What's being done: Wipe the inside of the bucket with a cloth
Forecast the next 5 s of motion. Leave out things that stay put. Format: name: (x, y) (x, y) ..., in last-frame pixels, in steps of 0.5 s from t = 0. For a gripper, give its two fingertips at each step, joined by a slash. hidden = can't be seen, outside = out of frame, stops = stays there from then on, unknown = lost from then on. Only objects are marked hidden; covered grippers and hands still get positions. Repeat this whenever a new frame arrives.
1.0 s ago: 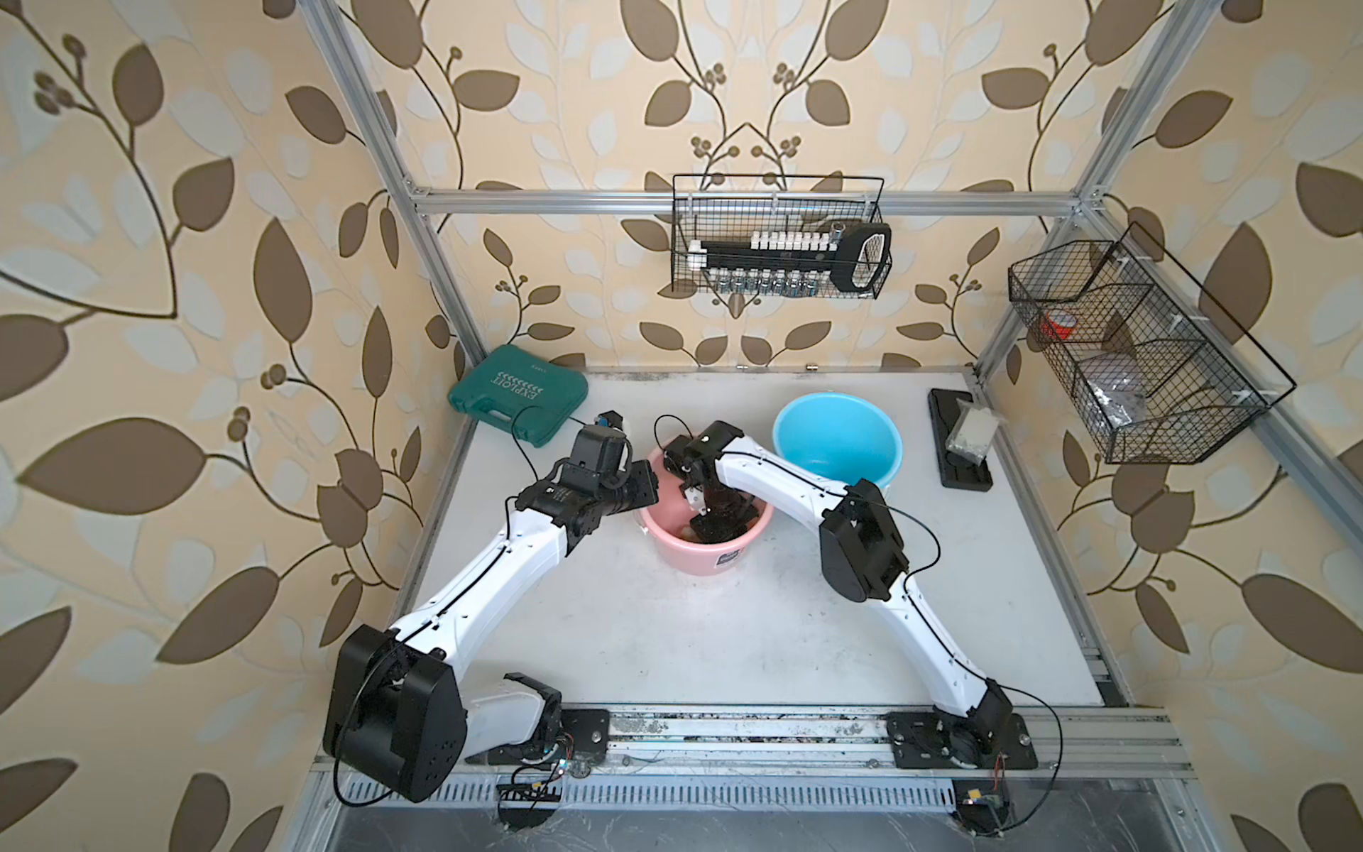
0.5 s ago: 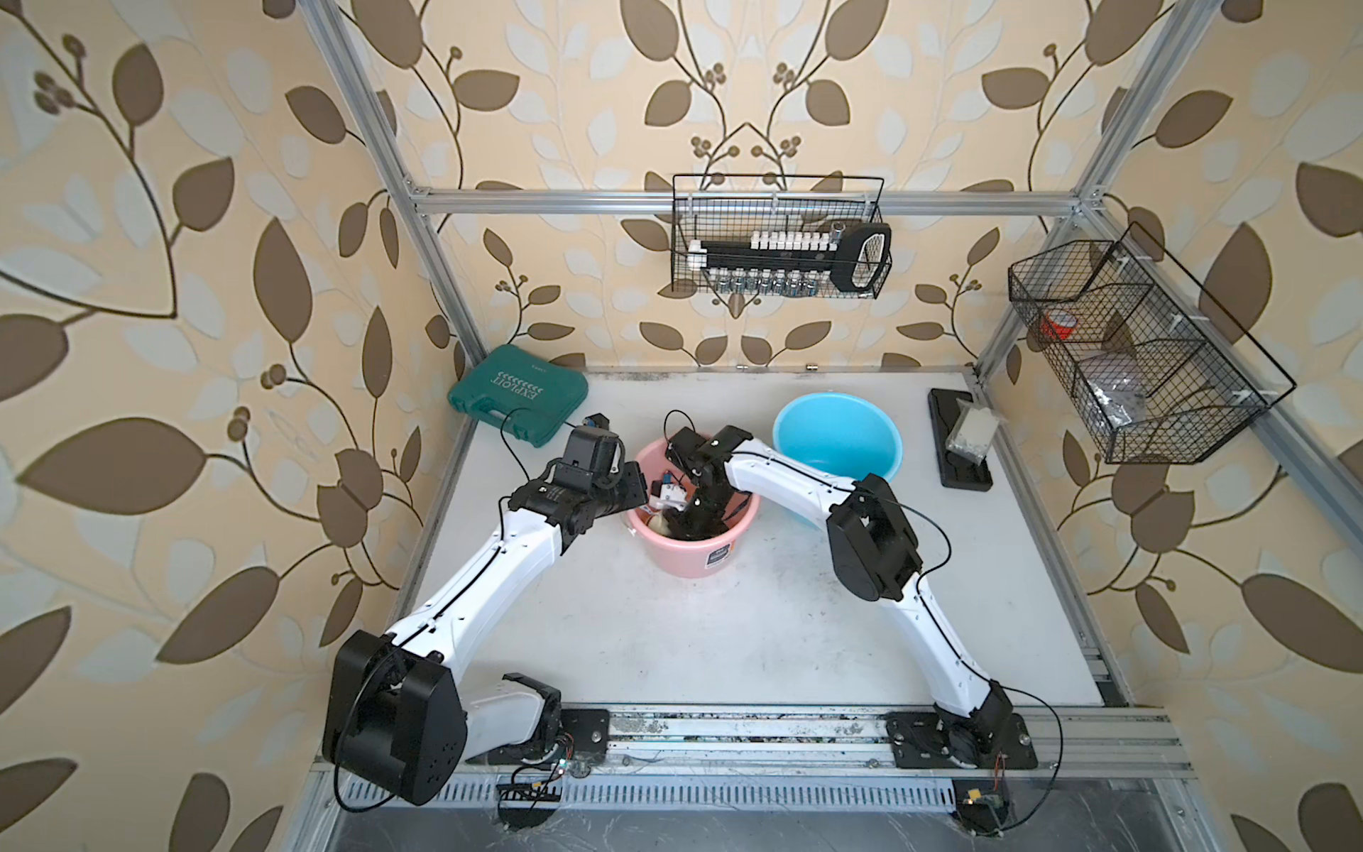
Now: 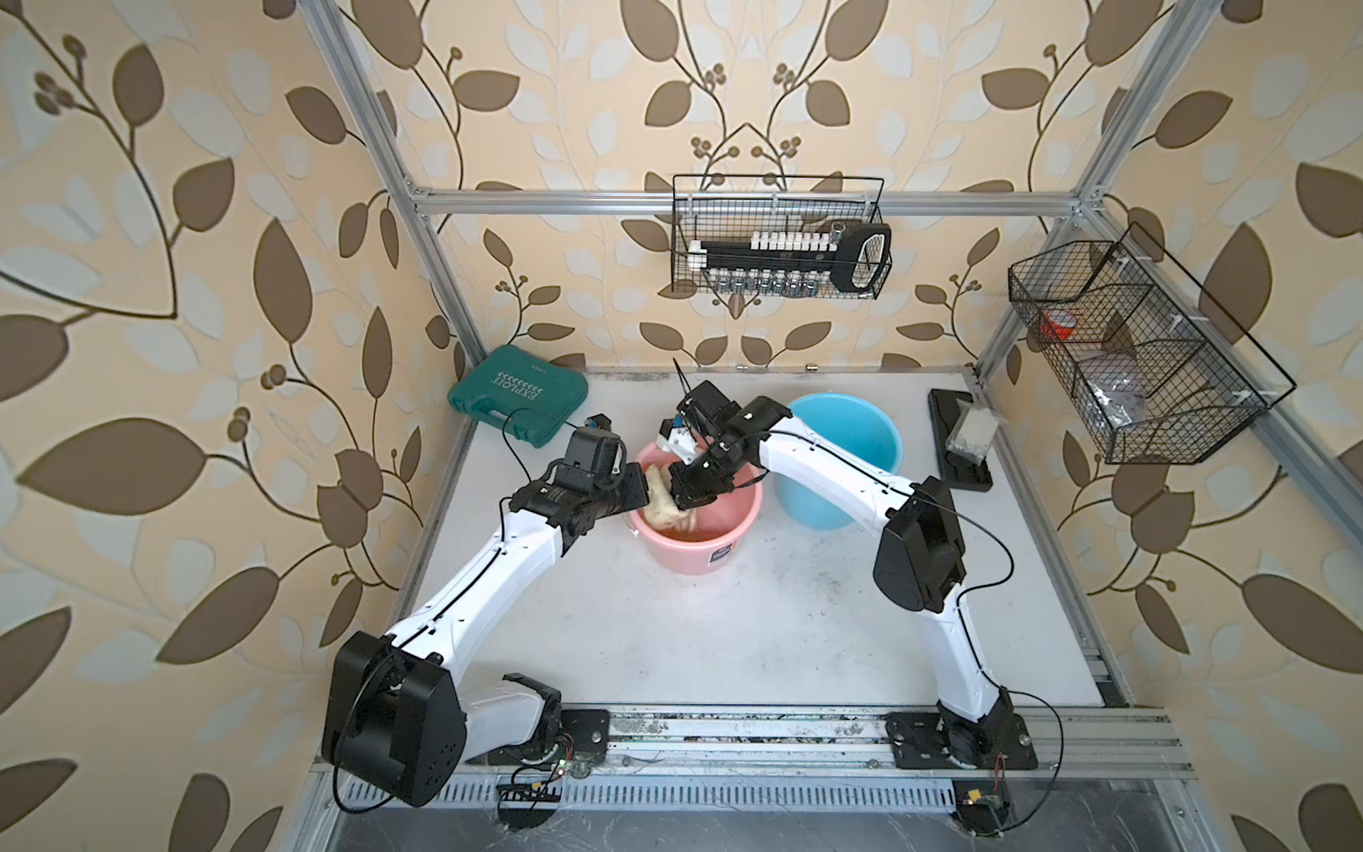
pink bucket: (696, 503) (699, 498) (705, 496) (699, 495) (695, 493) (693, 501) (692, 503) (697, 493) (705, 479) stops
pale yellow cloth: (667, 501) (722, 498) (701, 524) (676, 512) (699, 508) (689, 512) (708, 517) (795, 540) (897, 573) (929, 584) (899, 567)
robot's left gripper: (636, 485)/(641, 483) (639, 474)/(644, 473) (645, 464)/(651, 463) (640, 467)/(646, 466) (636, 466)/(642, 466) (637, 468)/(643, 467) (638, 474)/(644, 473) (643, 457)/(649, 456) (644, 453)/(650, 452) (649, 454)/(655, 452) (655, 456)/(661, 454)
robot's right gripper: (671, 507)/(671, 507) (736, 465)/(736, 465) (735, 526)/(735, 526) (657, 524)/(657, 524) (737, 519)/(738, 519) (723, 533)/(723, 533) (713, 544)/(713, 544) (793, 543)/(793, 543) (902, 550)/(902, 550) (942, 547)/(943, 547) (902, 538)/(903, 538)

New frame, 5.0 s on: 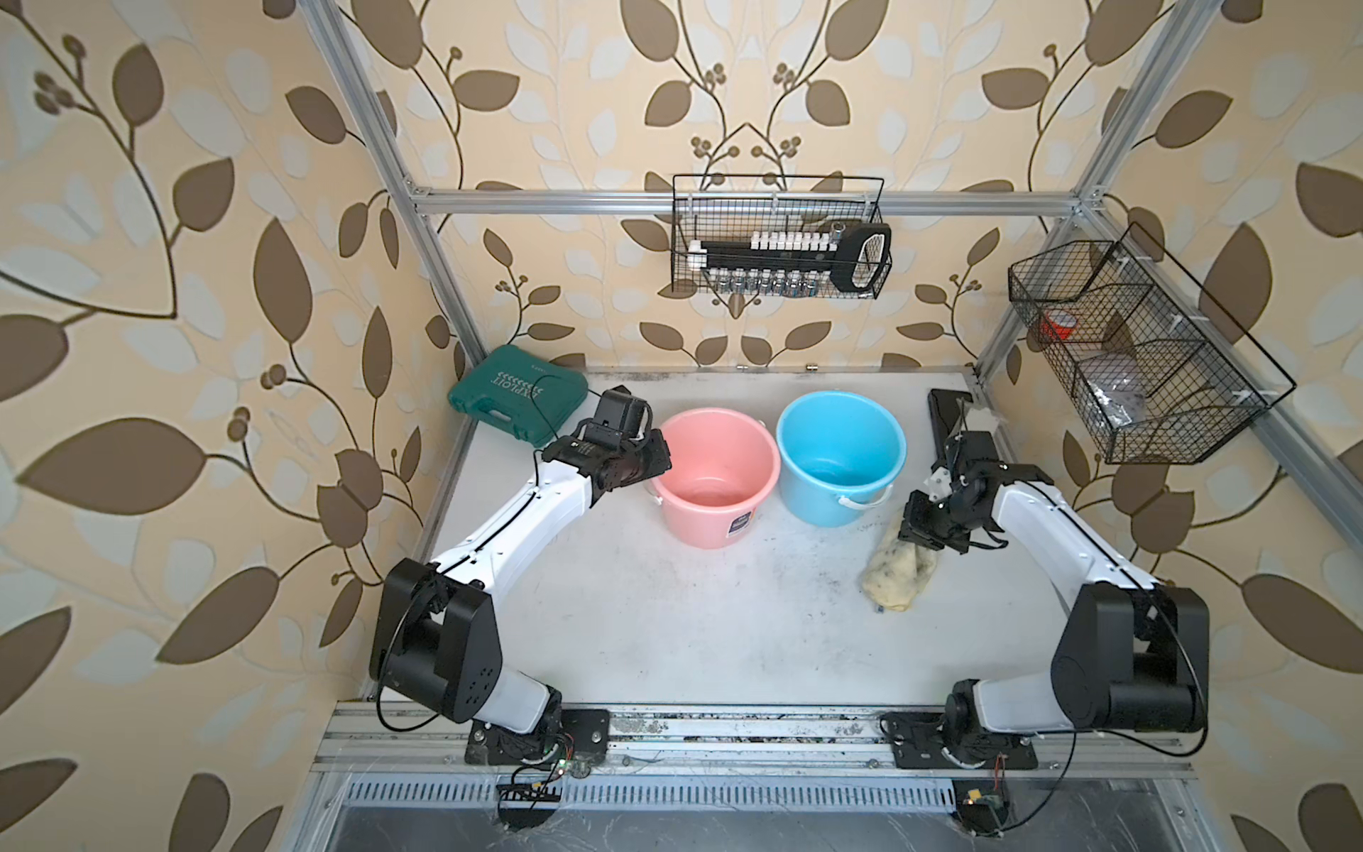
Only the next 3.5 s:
robot's left gripper: (655, 456)/(661, 454) (641, 471)/(667, 460) (607, 445)/(658, 427) (487, 499)/(533, 465) (501, 516)/(548, 491) (549, 498)/(599, 493) (556, 506)/(606, 506) (559, 501)/(608, 501)
robot's right gripper: (903, 538)/(903, 538) (879, 531)/(920, 551) (900, 508)/(951, 530) (941, 479)/(994, 501) (922, 487)/(972, 503) (906, 483)/(955, 493) (890, 485)/(940, 490) (887, 486)/(938, 489)

